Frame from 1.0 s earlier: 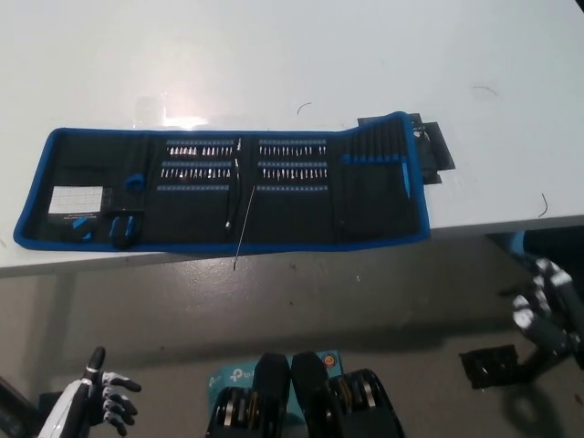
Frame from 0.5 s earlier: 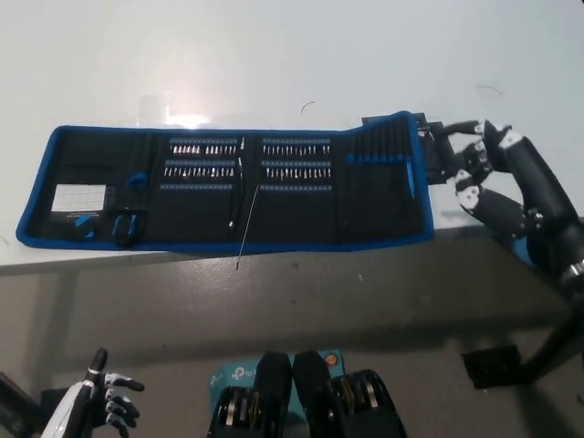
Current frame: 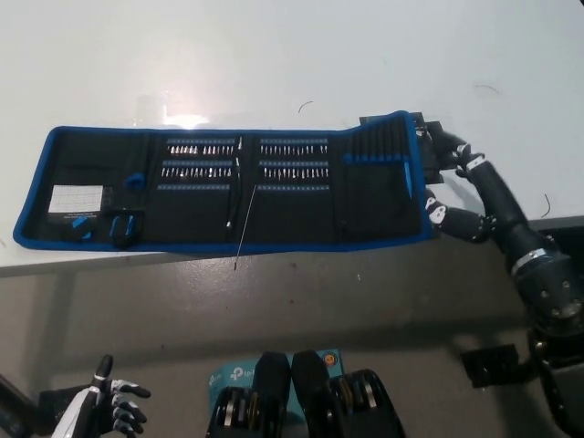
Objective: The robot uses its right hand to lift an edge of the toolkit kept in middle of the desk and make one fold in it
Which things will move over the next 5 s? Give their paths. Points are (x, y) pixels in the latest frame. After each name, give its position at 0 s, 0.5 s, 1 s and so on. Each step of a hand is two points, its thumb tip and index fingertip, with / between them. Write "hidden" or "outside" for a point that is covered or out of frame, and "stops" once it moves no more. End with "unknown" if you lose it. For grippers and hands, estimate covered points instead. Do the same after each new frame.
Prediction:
black toolkit case with blue trim: (227, 188) (227, 188) (227, 188) (217, 189) (203, 190) (194, 192) (170, 194) (151, 202) (151, 202) (156, 201) (156, 200)
left robot hand: (108, 358)/(149, 394) (109, 357)/(151, 394) (115, 358)/(157, 396) (116, 358)/(159, 396) (115, 350)/(157, 388) (114, 346)/(154, 384) (116, 342)/(156, 381) (124, 344)/(162, 384) (135, 345)/(172, 389) (133, 347)/(171, 388) (131, 352)/(170, 394)
right robot hand: (427, 191)/(429, 127) (413, 200)/(439, 151) (413, 201)/(443, 164) (383, 198)/(409, 165) (367, 195)/(385, 159) (365, 192)/(367, 185) (326, 190)/(332, 179) (232, 224)/(222, 206) (214, 237)/(203, 222) (228, 231)/(214, 214) (230, 216)/(232, 162)

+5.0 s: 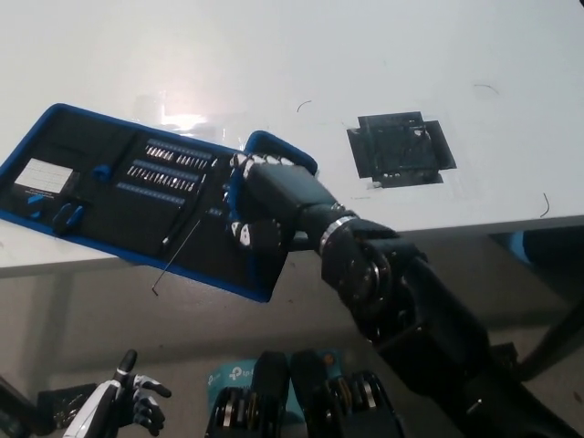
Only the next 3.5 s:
left robot hand: (131, 352)/(170, 394) (129, 355)/(168, 396) (123, 355)/(162, 397) (119, 355)/(158, 396) stops
right robot hand: (230, 216)/(232, 162) (356, 197)/(351, 139) (474, 247)/(477, 198) (538, 319)/(559, 283) (558, 337)/(578, 305) (555, 336)/(565, 313) (552, 335)/(558, 312) (551, 336)/(554, 315)

